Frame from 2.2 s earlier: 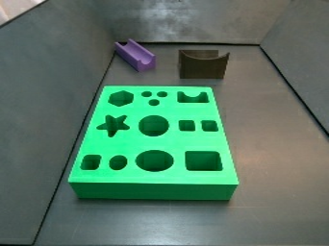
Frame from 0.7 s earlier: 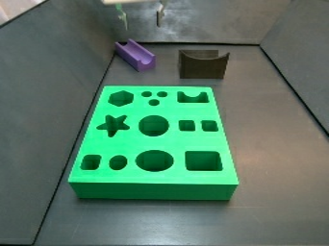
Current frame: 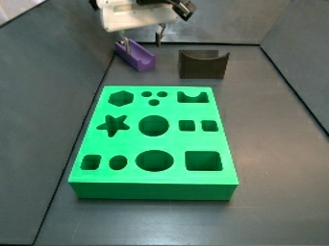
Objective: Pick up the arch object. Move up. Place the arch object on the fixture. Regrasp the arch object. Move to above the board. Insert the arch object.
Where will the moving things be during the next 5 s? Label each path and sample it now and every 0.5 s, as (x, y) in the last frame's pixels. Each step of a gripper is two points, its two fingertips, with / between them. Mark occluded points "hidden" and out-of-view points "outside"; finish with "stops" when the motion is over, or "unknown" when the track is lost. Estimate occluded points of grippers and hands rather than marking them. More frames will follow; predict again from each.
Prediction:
purple arch block: (135, 55) (136, 55) (136, 55) (137, 54) (138, 53) (137, 44) (136, 30) (135, 13) (139, 1) (153, 1) (169, 2)
gripper: (157, 48)/(131, 54) (154, 59)/(130, 66) (148, 61)/(137, 64) (149, 60)/(138, 64) (149, 62)/(138, 65) (149, 50)/(138, 53) (149, 37)/(137, 40) (149, 17)/(136, 20) (149, 1)/(135, 3) (163, 4)/(148, 5) (177, 6)/(162, 6)

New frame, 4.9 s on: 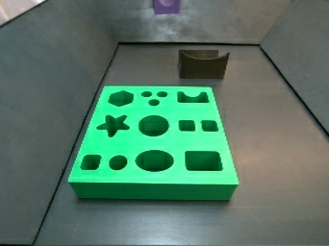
purple arch block: (167, 2) (179, 3) (193, 6) (204, 10) (207, 14) (207, 25) (205, 44) (205, 51) stops
gripper: (174, 5)/(159, 6) (187, 6)/(172, 7) (205, 11)/(189, 11) (219, 11)/(202, 11) (220, 10)/(203, 10) (219, 20)/(202, 19) (216, 46)/(201, 46) (216, 51)/(200, 51) (227, 48)/(192, 48) (234, 19)/(196, 20) outside

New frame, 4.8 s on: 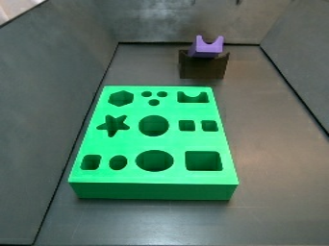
purple arch block: (205, 50) (205, 50) (205, 50) (205, 50) (205, 50) (205, 50) (205, 50) (205, 50) (205, 50) (205, 50) (211, 32)
gripper: (240, 1)/(200, 2) outside outside outside outside outside outside outside (230, 22)/(195, 21) (225, 47)/(192, 47) (219, 44)/(204, 44)

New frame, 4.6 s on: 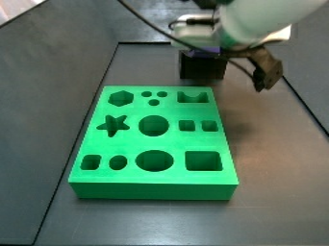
purple arch block: (205, 50) (213, 27) (220, 5) hidden hidden (202, 0) (171, 3) (167, 4) (166, 5) (166, 5) (169, 8)
gripper: (224, 50)/(192, 51) (221, 37)/(206, 36) (229, 8)/(213, 7) outside outside outside outside outside stops

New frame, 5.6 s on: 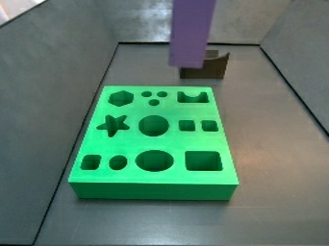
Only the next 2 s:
purple arch block: (192, 22) (196, 37) (199, 52) (198, 62) (197, 73)
gripper: outside (219, 24)/(195, 23) (214, 38)/(191, 37) (211, 48)/(188, 47) (210, 62)/(188, 62)

